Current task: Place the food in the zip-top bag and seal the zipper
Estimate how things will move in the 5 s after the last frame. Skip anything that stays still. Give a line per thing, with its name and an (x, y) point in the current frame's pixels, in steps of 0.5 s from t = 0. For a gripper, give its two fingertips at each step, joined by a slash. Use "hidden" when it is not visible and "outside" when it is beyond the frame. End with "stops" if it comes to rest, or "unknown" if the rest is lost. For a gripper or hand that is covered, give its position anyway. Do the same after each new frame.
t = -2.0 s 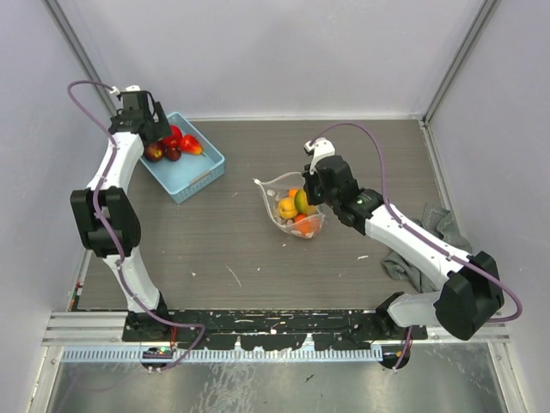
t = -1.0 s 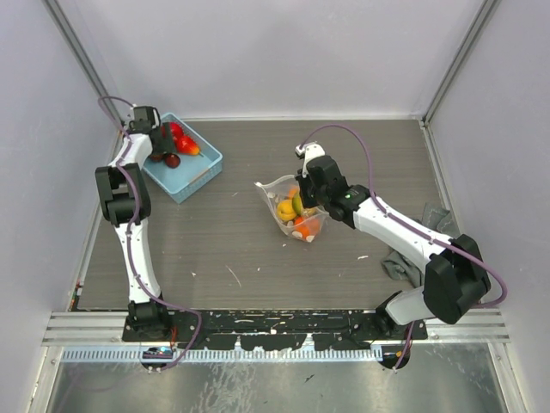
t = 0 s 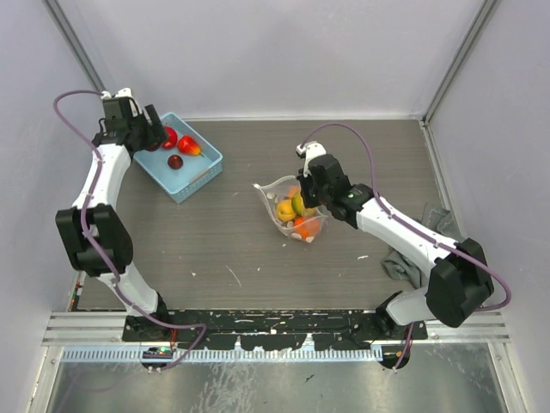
dark red apple: (151, 141) (187, 147) (226, 167) (274, 190) (283, 203) (289, 216) (288, 220) (290, 221) (290, 223) (290, 226) (290, 228)
bright red round fruit: (167, 137) hidden (144, 151) (146, 152) (149, 152) (149, 152) (149, 152) (149, 152) hidden (149, 152) (149, 153)
robot's left gripper: (145, 143)/(167, 134) (185, 156)/(206, 149) (219, 173)/(240, 174) (265, 188)/(285, 201) (275, 197)/(295, 209) (266, 193)/(293, 207) (250, 198)/(279, 206) (211, 198)/(243, 196) (190, 184)/(218, 173) (173, 158)/(197, 144) (171, 156)/(189, 141)

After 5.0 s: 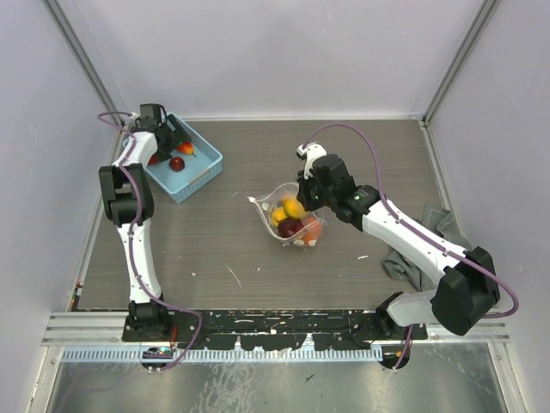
red-orange pear: (184, 146) (186, 145) (185, 144) (186, 137) (207, 153) (237, 176) (275, 196) (290, 204) (282, 208) (277, 206) (276, 206)
robot's left gripper: (173, 156)/(190, 141) (182, 151)/(193, 140) (179, 148)/(190, 137) (179, 143)/(192, 132) (199, 154)/(213, 146) (228, 176)/(244, 175) (273, 196)/(287, 210) (284, 196)/(294, 215) (273, 187)/(290, 212) (262, 181)/(286, 206) (223, 164)/(256, 177)

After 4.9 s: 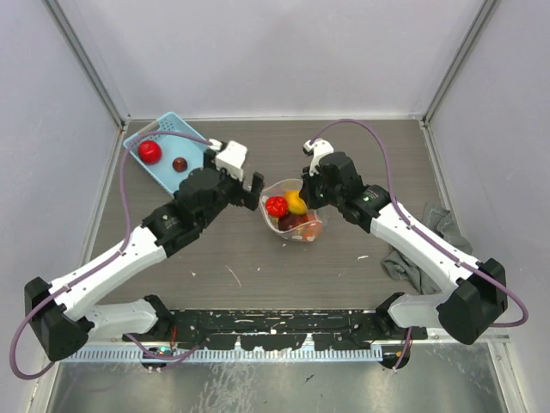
small dark plum: (180, 164) hidden (180, 164) (180, 164) (180, 164) (180, 165) (183, 168) (209, 175) (235, 183) (271, 201) (291, 210)
robot's left gripper: (231, 167)/(263, 182) (183, 164)/(216, 163) (168, 168)/(197, 160) (165, 166)/(189, 158) (170, 169)/(189, 163) (175, 169)/(187, 166) (176, 170)/(188, 165) (202, 177)/(215, 172) (230, 189)/(243, 189) (269, 204)/(280, 212) (287, 211)/(299, 218)

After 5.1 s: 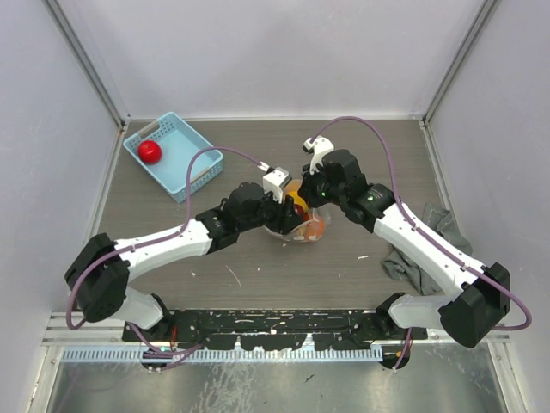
clear polka-dot zip-top bag: (297, 211) (297, 211) (297, 211) (296, 211) (293, 213) (289, 214) (281, 219) (284, 217) (291, 212) (300, 207) (301, 205)
dark red apple: (293, 226) hidden (297, 225) (296, 225) (292, 227) (285, 230) (274, 240) (280, 236) (292, 227) (302, 221) (302, 218)
red-orange pear: hidden hidden (276, 214) (275, 214) (273, 214) (270, 213) (266, 215) (267, 213) (274, 209) (285, 207) (285, 204)
small dark plum: (296, 212) (293, 219) (285, 227) (280, 230) (281, 229) (284, 226) (294, 223) (298, 222) (307, 216) (315, 209) (315, 208)
yellow-green mango: (296, 202) (296, 203) (295, 203) (293, 204) (291, 206) (286, 209) (279, 215) (287, 212) (295, 206) (303, 198) (303, 195)
yellow peach: hidden hidden hidden hidden hidden (268, 230) (252, 234) (258, 231) (272, 225) (290, 219) (290, 215)
orange fruit: (315, 227) (315, 228) (315, 228) (314, 227) (309, 229) (302, 235) (287, 247) (292, 244) (305, 234) (322, 223) (322, 223)
small orange fruit: hidden hidden hidden (286, 199) (282, 201) (274, 205) hidden hidden hidden (292, 194) (299, 187)
robot's left gripper: (290, 212)/(302, 219) (293, 210)/(311, 222) (282, 202)/(302, 214) (258, 218)/(275, 220) (266, 225)/(273, 225) (268, 219)/(269, 219) (265, 215)/(266, 215) (248, 209)/(258, 209) (199, 186)/(224, 180) (161, 171)/(190, 160) (142, 149)/(170, 141)
robot's right gripper: (300, 192)/(300, 192) (299, 193)/(299, 193) (299, 192)/(299, 192) (297, 192)/(298, 192) (297, 193)/(297, 193) (302, 193)/(302, 193) (305, 197)/(305, 197) (306, 192)/(306, 191) (308, 189)/(308, 189) (311, 181)/(311, 181) (311, 184)/(311, 184)

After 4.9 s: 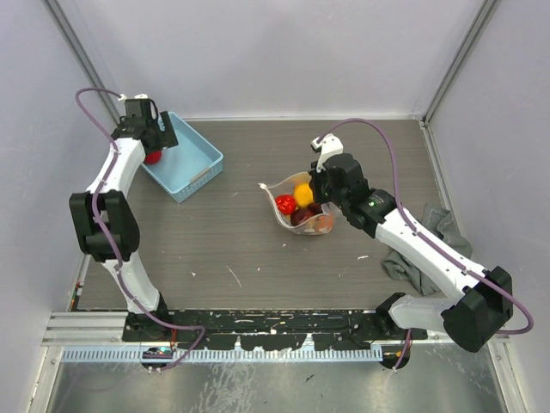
clear polka-dot zip-top bag: (301, 205) (300, 205) (299, 206) (298, 206) (298, 207) (296, 207) (296, 208) (297, 210) (296, 213) stops
dark red apple: (302, 218) (303, 219) (303, 221) (302, 221) (302, 221) (299, 220) (296, 221) (294, 224) (293, 228) stops
bright red round fruit: (150, 152) (150, 152) (154, 153) (159, 154) (166, 147) (191, 160) (224, 177) (261, 196) (280, 205) (278, 209) (276, 214)
yellow-green mango: (303, 194) (304, 196) (305, 198) (305, 199) (305, 199) (303, 198) (301, 197) (299, 200) (296, 204) stops
orange fruit: (322, 223) (323, 223) (323, 224) (323, 224) (323, 224) (321, 224) (318, 225) (316, 227) (313, 231) stops
robot's left gripper: (143, 152)/(171, 143) (136, 149)/(163, 144) (143, 153)/(168, 149) (149, 154)/(170, 151) (156, 148)/(178, 139) (179, 160)/(199, 151) (216, 175)/(237, 175) (262, 192)/(283, 203) (269, 197)/(292, 208) (266, 200)/(293, 211) (250, 199)/(280, 208)
robot's right gripper: (311, 184)/(311, 184) (308, 186)/(308, 186) (306, 188)/(306, 188) (306, 189)/(306, 189) (304, 189)/(304, 189) (302, 190)/(302, 190) (299, 191)/(299, 191) (295, 195)/(295, 195) (292, 198)/(292, 198) stops

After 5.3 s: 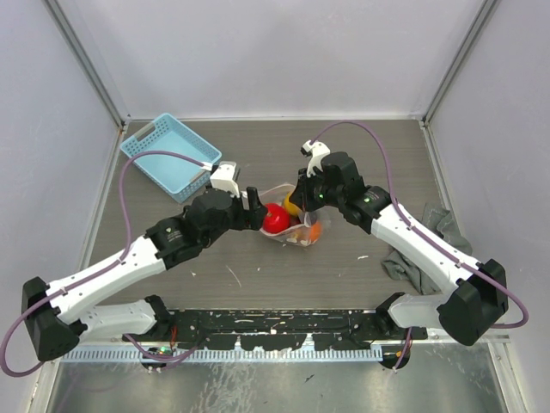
clear polka-dot zip-top bag: (293, 214) (287, 216) (279, 219) (275, 225) (270, 232) (266, 234) (261, 236) (271, 229) (282, 224) (282, 229) (282, 231)
dark red apple: (291, 228) (285, 233) (278, 239) (272, 245) (267, 251) (264, 251) (261, 251) (266, 246) (272, 243) hidden hidden
red-orange pear: hidden hidden (254, 219) (250, 226) (244, 235) (242, 235) (241, 235) hidden hidden hidden hidden
bright red round fruit: (275, 218) (274, 219) (273, 219) (278, 222) (284, 225) hidden hidden hidden hidden hidden (268, 221)
yellow-green mango: (293, 204) (286, 206) (276, 209) (271, 217) (267, 226) (264, 225) (261, 225) hidden hidden hidden hidden
yellow peach: hidden hidden (258, 235) (252, 242) (246, 250) (245, 250) (243, 250) hidden hidden hidden hidden
orange fruit: (311, 231) (303, 236) (294, 242) (286, 250) (280, 259) (278, 258) (276, 256) (280, 255) (284, 255) (283, 260) (283, 262)
robot's left gripper: (240, 205)/(266, 208) (250, 205)/(261, 204) (253, 207)/(254, 207) (251, 208)/(252, 207) (249, 211)/(250, 210) (244, 212)/(245, 211) (236, 211)/(240, 209) (206, 200)/(226, 195) (232, 191)/(251, 193) (246, 182)/(255, 189) (263, 188)/(264, 195)
robot's right gripper: (290, 199)/(290, 199) (290, 200)/(290, 200) (294, 200)/(294, 200) (299, 200)/(300, 199) (290, 209)/(301, 199) (267, 246)/(274, 227) (281, 242)/(281, 240) (288, 229)/(288, 229) (287, 232)/(287, 232) (284, 237)/(284, 237) (282, 239)/(282, 239)

